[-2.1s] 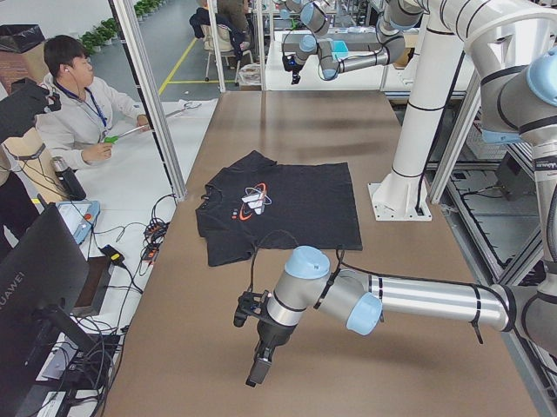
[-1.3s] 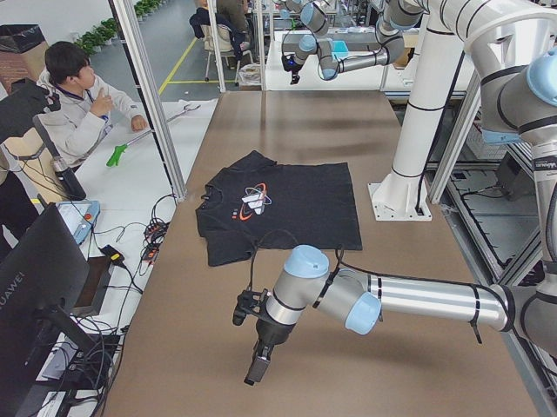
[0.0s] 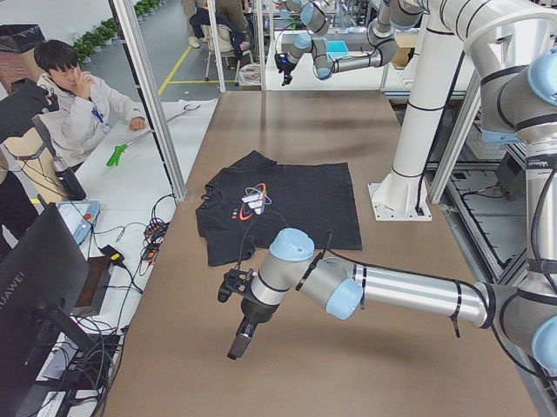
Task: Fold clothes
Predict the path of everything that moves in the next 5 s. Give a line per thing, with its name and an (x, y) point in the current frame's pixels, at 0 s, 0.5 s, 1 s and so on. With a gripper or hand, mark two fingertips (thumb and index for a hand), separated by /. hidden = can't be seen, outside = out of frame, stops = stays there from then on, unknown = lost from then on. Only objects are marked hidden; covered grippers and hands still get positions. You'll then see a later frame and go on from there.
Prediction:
left gripper: (231, 359)/(235, 353) (217, 332)/(220, 326) (202, 306)/(204, 300) (190, 282)/(192, 277) (196, 275)/(198, 269) (202, 267)/(203, 261) (204, 268)/(205, 263) (204, 271)/(206, 266) (203, 267)/(204, 264) (202, 262)/(203, 260) (203, 254)/(204, 251)
right gripper: (283, 86)/(287, 84) (274, 99)/(278, 97) (265, 112)/(269, 110) (258, 123)/(261, 122) (258, 129)/(262, 127) (258, 134)/(262, 133) (259, 137)/(263, 135) stops
hand on the left: (82, 80)/(78, 69) (97, 97)/(96, 91) (113, 114)/(114, 113) (126, 128)/(129, 130) (124, 121)/(128, 124) (122, 114)/(127, 119) (121, 111)/(126, 115) (120, 109)/(125, 112) (121, 110)/(126, 113) (122, 110)/(126, 112) (122, 103)/(127, 105)

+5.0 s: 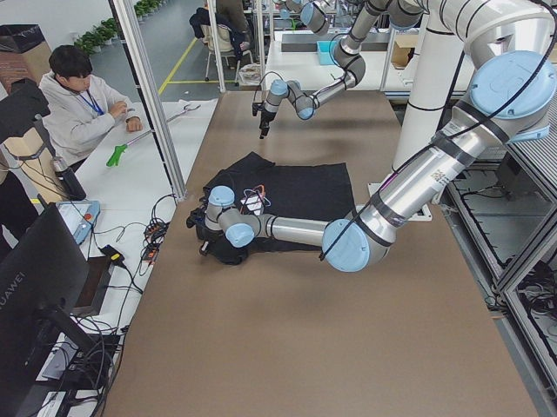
left gripper: (203, 255)/(204, 252) (218, 236)/(219, 234) (233, 218)/(234, 215) (242, 207)/(243, 204) (242, 207)/(243, 205) (241, 208)/(242, 205) (241, 208)/(242, 206) (242, 208)/(243, 206) (242, 208)/(243, 206) (240, 208)/(241, 205) (237, 207)/(238, 204)
right gripper: (260, 139)/(264, 136) (261, 140)/(264, 137) (261, 140)/(264, 138) (261, 142)/(264, 139) (259, 144)/(263, 141) (257, 147)/(260, 145) (252, 154)/(256, 152) (252, 154)/(254, 153) (251, 155)/(253, 154) (248, 155)/(249, 154) (244, 155)/(246, 154)
hand on the left: (122, 102)/(127, 105) (126, 106)/(131, 108) (129, 109)/(135, 112) stops

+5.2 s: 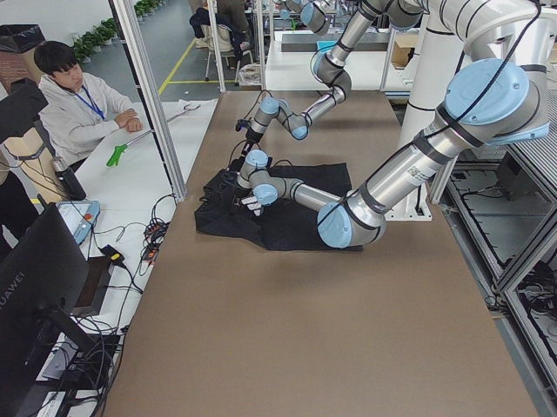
left gripper: (236, 207)/(237, 204) (235, 208)/(237, 204) (239, 211)/(241, 205) (251, 214)/(252, 208) (273, 219)/(273, 212) (307, 225)/(307, 218) (341, 232)/(340, 225) (359, 252)/(358, 245) stops
right gripper: (243, 155)/(245, 155) (248, 169)/(250, 169) (259, 177)/(261, 176) (276, 167)/(279, 164) (293, 161)/(296, 159) (310, 163)/(313, 160) (326, 164)/(329, 162) stops

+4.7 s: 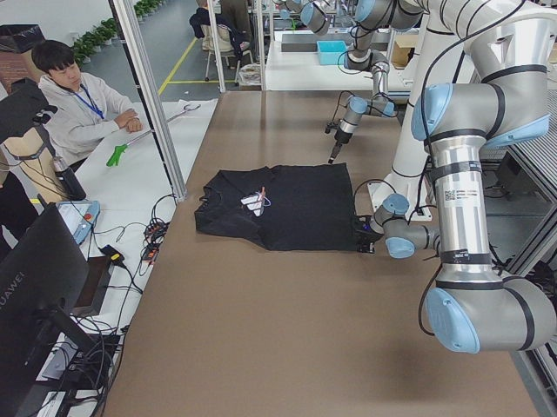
black printed T-shirt: (279, 207) (279, 207) (279, 207) (279, 207) (279, 207) (276, 206) (273, 205) (276, 203) (290, 201) (305, 198) (314, 207)
left gripper: (362, 252)/(361, 248) (362, 250)/(361, 247) (362, 248)/(361, 246) (362, 248)/(361, 245) (360, 245)/(359, 243) (349, 235)/(349, 232) (338, 224)/(338, 221) (338, 213)/(338, 210) (355, 201)/(355, 199) (372, 189)/(372, 187) (370, 198)/(370, 196)
right gripper: (328, 164)/(332, 162) (332, 165)/(335, 162) (336, 165)/(338, 163) (340, 165)/(342, 163) (342, 163)/(343, 162) (335, 157)/(337, 156) (329, 151)/(330, 151) (331, 145)/(333, 144) (350, 139)/(352, 138) (369, 132)/(371, 131) (368, 134)/(370, 133)
hand on the left: (131, 110)/(138, 114) (131, 110)/(138, 114) (131, 110)/(138, 114) (131, 110)/(138, 114) (131, 110)/(138, 114) (131, 110)/(138, 114) (131, 110)/(138, 114) (122, 106)/(128, 107) (96, 94)/(101, 89) (70, 83)/(74, 71) (69, 83)/(73, 71)

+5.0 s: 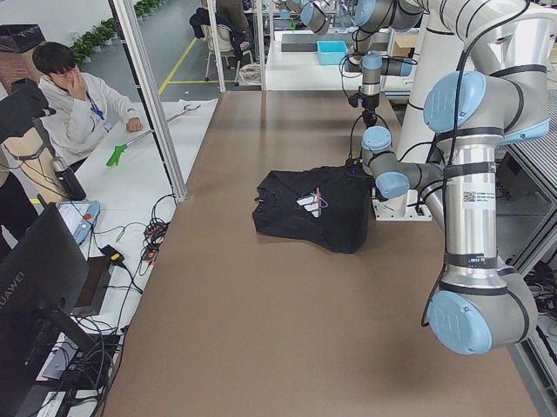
black printed T-shirt: (314, 207) (309, 206) (304, 205) (299, 204) (297, 206) stops
left gripper: (372, 198)/(372, 195) (345, 201)/(345, 199) (317, 204)/(317, 202) (290, 207)/(290, 205) (283, 213)/(283, 210) (277, 219)/(278, 215) (279, 219)/(280, 214) (290, 224)/(290, 217) (311, 239)/(311, 232) (321, 246)/(321, 240) (326, 249)/(326, 244)
right gripper: (369, 134)/(371, 133) (346, 133)/(348, 132) (324, 132)/(326, 131) (301, 130)/(303, 130) (292, 141)/(294, 140) (285, 153)/(286, 151) (283, 154)/(286, 152) (285, 154)/(288, 151) (287, 156)/(291, 153) stops
hand on the left: (69, 83)/(73, 71) (68, 83)/(73, 72) (68, 83)/(73, 72) (68, 83)/(72, 72) (68, 83)/(72, 74) (67, 83)/(71, 77) (68, 84)/(71, 78) (80, 90)/(83, 86) (112, 105)/(117, 107) (122, 111)/(127, 115) (123, 113)/(128, 118)

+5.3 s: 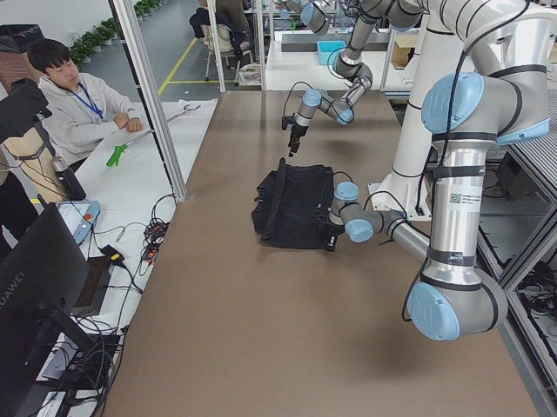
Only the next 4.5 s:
black printed T-shirt: (296, 208) (293, 208) (286, 208) (271, 209) (259, 209) stops
left gripper: (330, 251)/(330, 248) (322, 248)/(322, 245) (300, 244)/(300, 241) (252, 237)/(252, 235) (212, 231)/(213, 229) (204, 228)/(205, 225) (198, 225)/(199, 222) (202, 226)/(203, 222) (205, 227)/(207, 222) (207, 228)/(209, 222)
right gripper: (289, 157)/(292, 155) (289, 158)/(292, 155) (289, 158)/(292, 155) (289, 158)/(292, 155) (289, 158)/(292, 156) (288, 159)/(291, 156) (287, 160)/(291, 157) (291, 169)/(295, 166) (295, 178)/(298, 175) (297, 182)/(300, 180)

